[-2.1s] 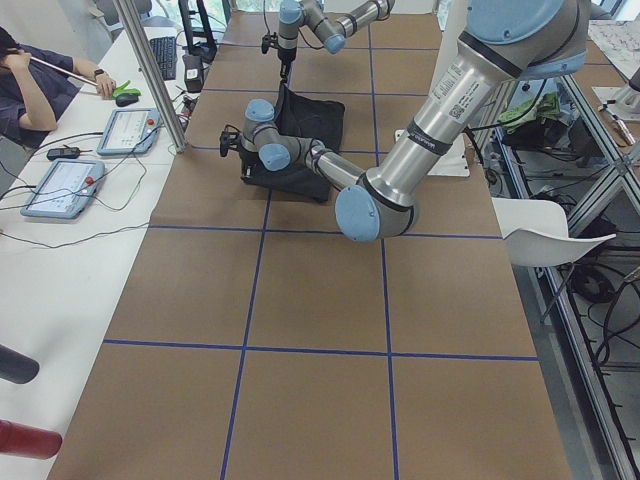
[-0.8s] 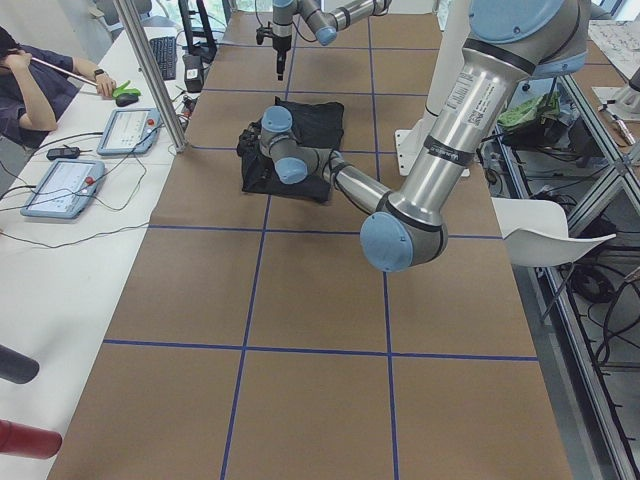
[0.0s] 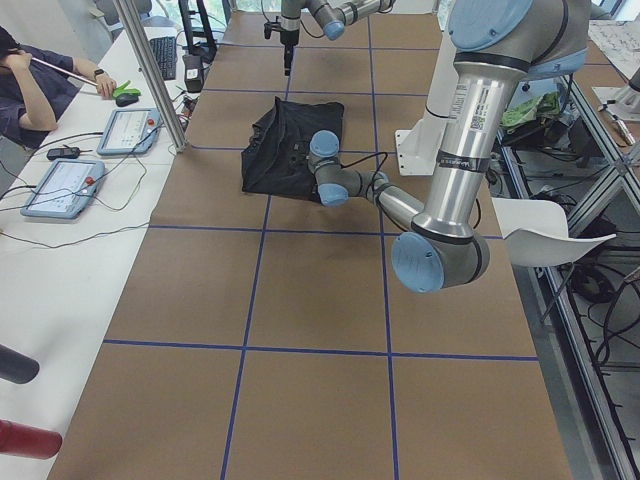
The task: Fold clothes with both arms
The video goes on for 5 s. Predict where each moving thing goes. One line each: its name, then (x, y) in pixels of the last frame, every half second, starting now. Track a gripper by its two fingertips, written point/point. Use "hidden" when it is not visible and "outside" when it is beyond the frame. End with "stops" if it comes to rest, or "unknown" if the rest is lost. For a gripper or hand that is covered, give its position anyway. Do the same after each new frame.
black garment: (294, 149) (294, 149) (293, 150) (293, 150) (289, 156) (285, 162) (277, 169) (266, 175) (263, 177) stops
robot's left gripper: (312, 197)/(317, 175) (315, 204)/(320, 183) (316, 202)/(319, 189) (318, 197)/(319, 193) (317, 194)/(317, 193) (291, 206)/(291, 206) (241, 221)/(241, 221) (207, 223)/(208, 223) (197, 218)/(207, 207) (203, 224)/(220, 206) (205, 227)/(223, 208)
robot's right gripper: (288, 75)/(289, 65) (288, 75)/(289, 65) (288, 75)/(289, 65) (289, 75)/(290, 65) (290, 76)/(291, 66) (291, 77)/(292, 67) (292, 78)/(292, 68) (292, 79)/(293, 69) (294, 90)/(294, 80) (278, 119)/(281, 108) (272, 134)/(276, 124)

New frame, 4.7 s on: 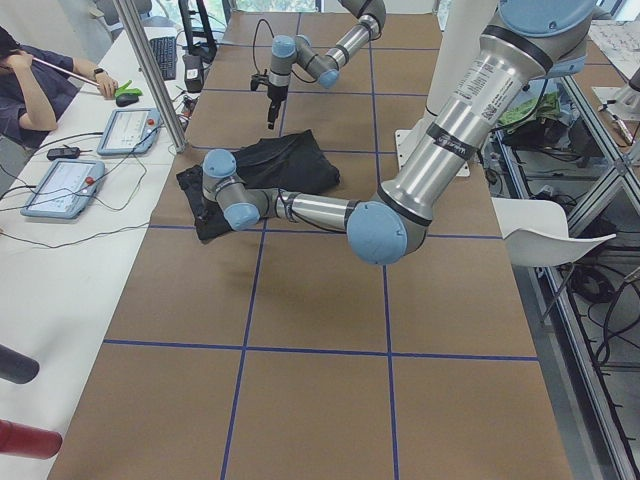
black garment: (259, 179) (259, 179) (259, 179) (259, 179) (259, 179) (259, 179) (259, 179) (264, 177) (282, 170) (292, 166) (295, 165)
robot's right gripper: (272, 128)/(276, 118) (273, 138)/(276, 128) (276, 141)/(278, 132) (277, 142)/(280, 134) (278, 143)/(280, 136) (279, 143)/(280, 138) (279, 141)/(279, 141) (286, 140)/(286, 139) (312, 134)/(312, 134) (332, 131)/(332, 130) (334, 131)/(334, 125)

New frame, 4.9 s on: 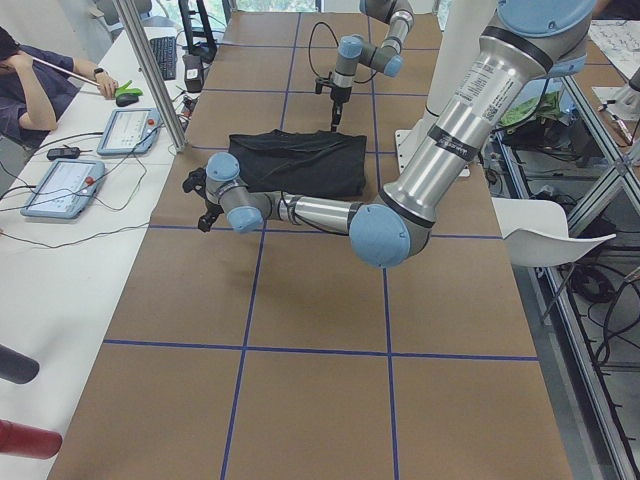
robot's right gripper: (334, 131)/(334, 127) (340, 133)/(338, 122) (351, 136)/(345, 127) (355, 138)/(352, 133) (357, 139)/(354, 135) (356, 138)/(354, 136) (354, 137)/(354, 137) (354, 133)/(354, 133) (359, 126)/(359, 126) (366, 129)/(363, 124) (361, 124)/(355, 112)

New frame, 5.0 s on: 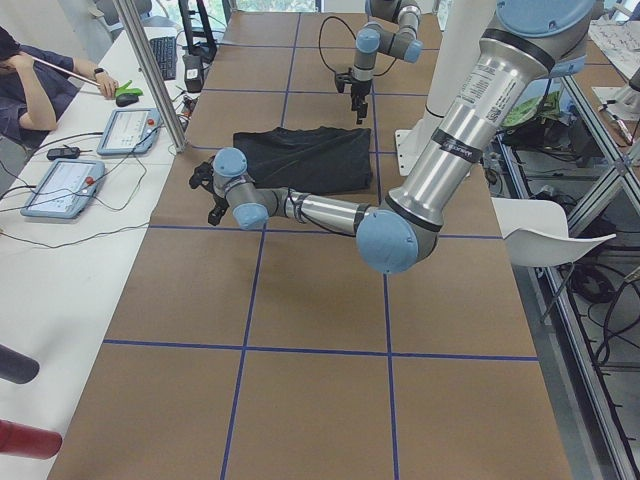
robot's left gripper: (218, 222)/(233, 201) (272, 208)/(280, 185) (327, 193)/(327, 169) (360, 192)/(357, 169) (365, 191)/(362, 173) (365, 187)/(363, 175) (364, 183)/(364, 178) stops
robot's right gripper: (360, 124)/(355, 111) (350, 118)/(349, 106) (346, 115)/(348, 104) (344, 111)/(345, 102) (343, 111)/(345, 102) (343, 111)/(345, 102) (343, 112)/(345, 102) (338, 120)/(341, 110) (340, 129)/(343, 119) (342, 134)/(345, 124) (343, 134)/(344, 129)

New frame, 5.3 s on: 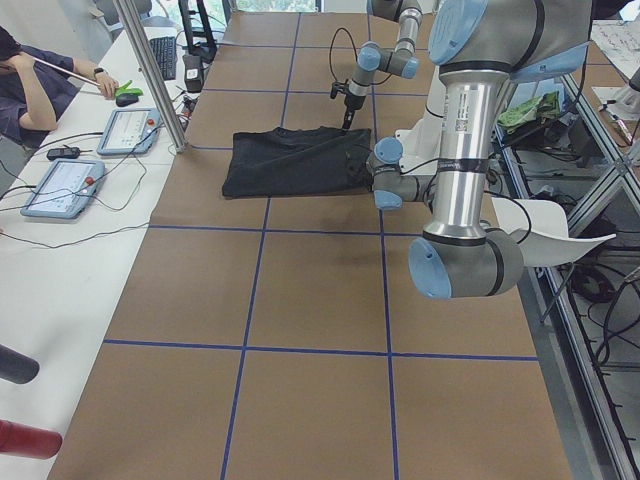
black garment: (299, 162) (299, 162) (299, 162) (299, 162) (299, 162) (299, 161) (309, 156) (324, 150) (321, 149) (318, 148) (314, 148)
robot's left gripper: (364, 181)/(364, 180) (364, 181)/(364, 180) (365, 181)/(364, 180) (365, 180)/(365, 180) (365, 180)/(364, 180) (365, 180)/(365, 179) (366, 176)/(366, 175) (388, 162)/(388, 161) (392, 152)/(392, 151) (369, 143)/(369, 142) (342, 140)/(342, 139)
robot's right gripper: (343, 134)/(344, 129) (344, 134)/(344, 129) (344, 134)/(345, 130) (344, 134)/(345, 130) (345, 133)/(345, 132) (345, 130)/(345, 130) (351, 125)/(351, 125) (375, 112)/(375, 112) (376, 98)/(376, 98) (364, 93)/(364, 93) (346, 97)/(346, 97)

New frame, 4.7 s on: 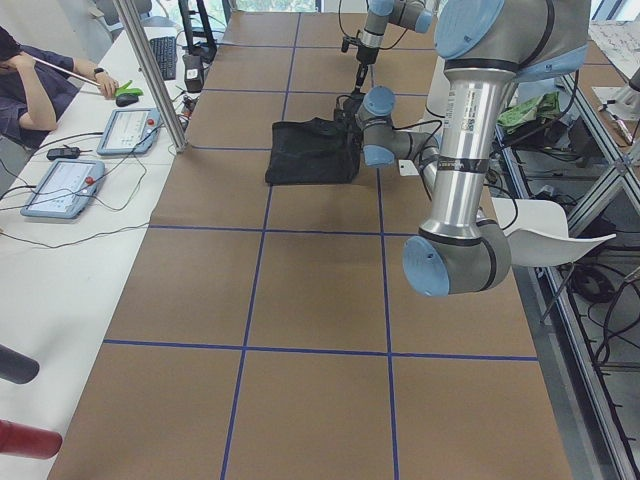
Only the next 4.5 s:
black garment: (317, 148) (312, 148) (306, 149) (303, 149) (298, 149) (291, 149) stops
robot's left gripper: (355, 139)/(355, 138) (329, 143)/(329, 142) (307, 151)/(307, 150) (291, 160)/(291, 159) (274, 169)/(275, 168) (263, 171)/(264, 161) (259, 172)/(263, 151) (260, 180)/(268, 159) stops
robot's right gripper: (356, 94)/(356, 93) (334, 101)/(334, 101) (313, 101)/(313, 101) (300, 108)/(300, 108) (294, 110)/(294, 110) (285, 112)/(287, 109) (285, 107)/(291, 97) (307, 129)/(311, 117) (307, 144)/(308, 139) (304, 145)/(304, 145)

